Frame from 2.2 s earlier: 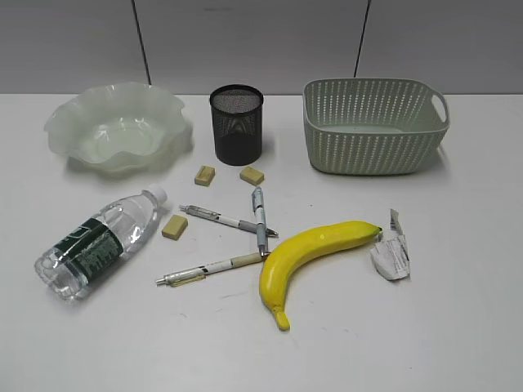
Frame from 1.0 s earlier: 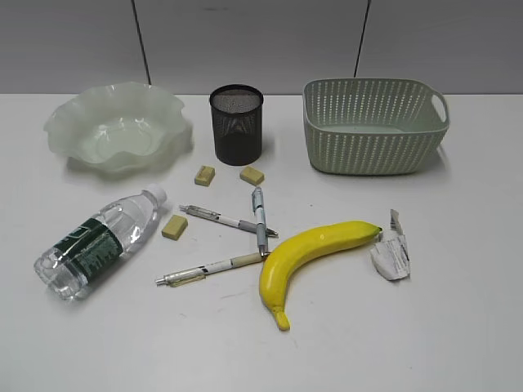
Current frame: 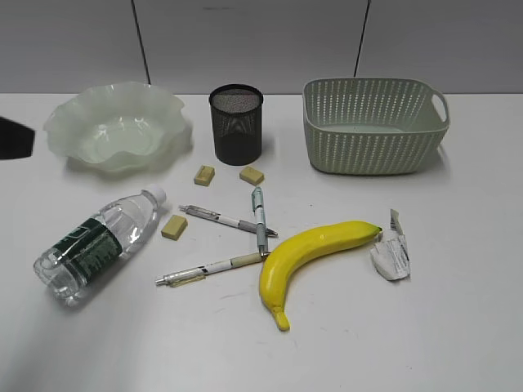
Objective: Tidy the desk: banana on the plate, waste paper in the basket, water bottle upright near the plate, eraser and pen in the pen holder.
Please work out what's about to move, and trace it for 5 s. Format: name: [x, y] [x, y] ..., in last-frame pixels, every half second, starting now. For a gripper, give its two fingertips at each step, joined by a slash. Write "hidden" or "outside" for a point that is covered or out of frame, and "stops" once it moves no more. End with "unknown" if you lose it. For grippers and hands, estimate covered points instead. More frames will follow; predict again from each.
yellow banana: [306, 255] [306, 255] [306, 255] [306, 255] [317, 230] [331, 173] [212, 67] [119, 74] [114, 106] [120, 124] [121, 127]
light blue pen: [260, 221] [260, 221] [260, 221] [260, 221] [260, 219] [261, 216] [263, 210] stops
robot's left gripper: outside/[22, 142] [207, 133]/[229, 148] [292, 171]/[320, 197] [303, 216]/[329, 244] [302, 234]/[315, 251] [339, 160]/[357, 176] [208, 19]/[227, 32] [103, 57]/[123, 63] [100, 88]/[127, 89] [72, 64]/[109, 66] outside

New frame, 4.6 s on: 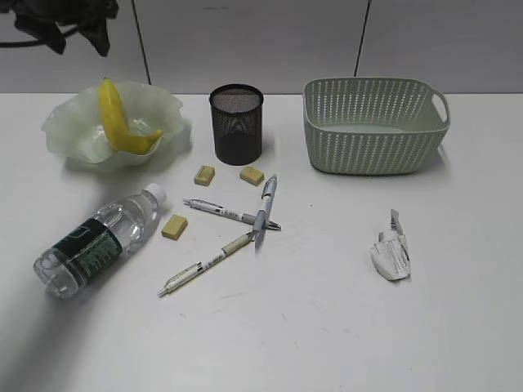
crumpled waste paper: [391, 252] [391, 252] [391, 252] [391, 252] [391, 252] [391, 252] [391, 252] [391, 252] [398, 252] [393, 169] [375, 63]
robot's left gripper: [64, 50]/[102, 52] outside outside stops
robot's right gripper: outside outside outside outside outside outside [426, 213]/[466, 200] [374, 233]/[416, 225] [385, 255]/[403, 251] [382, 170]/[396, 167] [362, 42]/[376, 39]

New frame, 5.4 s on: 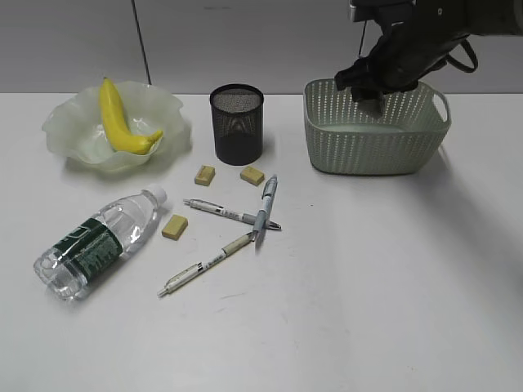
crumpled waste paper: [372, 105] [377, 128] [378, 133] stops
water bottle with green label: [100, 243] [100, 243] [100, 243] [100, 243] [100, 243] [100, 243] [100, 243] [100, 243] [100, 243] [98, 243] [89, 224]
robot's left gripper: outside outside outside outside outside outside outside/[29, 197] [96, 178]/[131, 198] [99, 209]/[135, 232] [104, 224]/[131, 241] [98, 220]/[126, 236]
robot's right gripper: [355, 94]/[376, 89] [371, 90]/[412, 82] [468, 136]/[512, 127] outside outside stops

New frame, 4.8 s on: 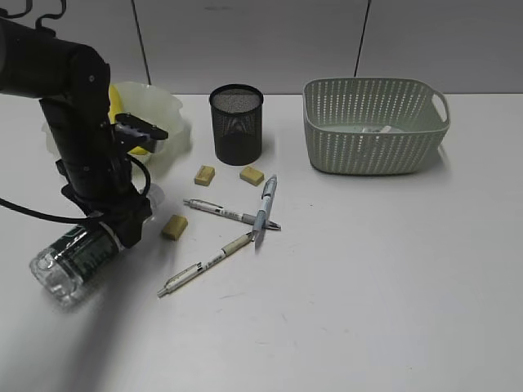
water bottle with green label: [96, 243] [82, 204] [69, 180] [79, 168] [93, 176] [98, 189] stops
robot's left gripper: [103, 225]/[129, 242] [93, 188]/[124, 204] [50, 163]/[90, 177] [54, 149]/[96, 159] [81, 174]/[119, 180] [77, 171]/[120, 177] [55, 162]/[102, 167] outside outside stops
robot's right gripper: outside outside outside outside outside outside outside outside outside outside [482, 211]/[503, 177]

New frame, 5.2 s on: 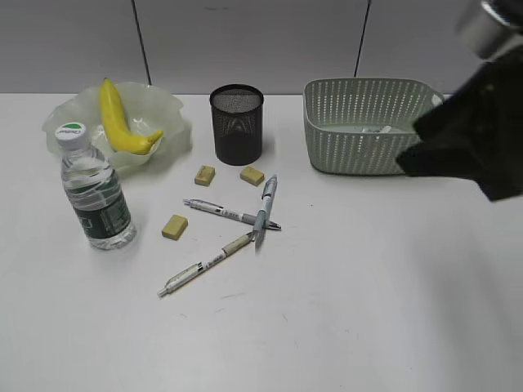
white pen with beige grip: [207, 264] [207, 264] [207, 264] [207, 264] [207, 264] [211, 261] [182, 209] [156, 114] [232, 14] [218, 42] [217, 46]
robot's right gripper: [410, 166]/[425, 136] [260, 150]/[259, 120] [224, 218]/[218, 195] [212, 252]/[206, 228] [206, 273]/[200, 250] [208, 265]/[206, 257] [179, 220]/[178, 212] [144, 103]/[146, 96] outside [213, 39]/[218, 36] [215, 47]/[220, 43]

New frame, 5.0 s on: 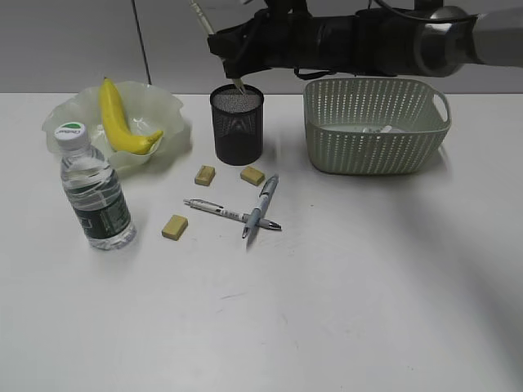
white pen with beige grip: [217, 46] [221, 52] [231, 89] [234, 123] stops
robot's left gripper: outside outside outside outside outside outside outside outside outside outside [44, 118]/[82, 120]
robot's right gripper: [215, 47]/[220, 43] [217, 58]/[222, 55] [218, 59]/[228, 53] [214, 56]/[229, 48] [226, 49]/[243, 43] [305, 86]/[325, 79] [405, 53]/[434, 44] outside outside stops

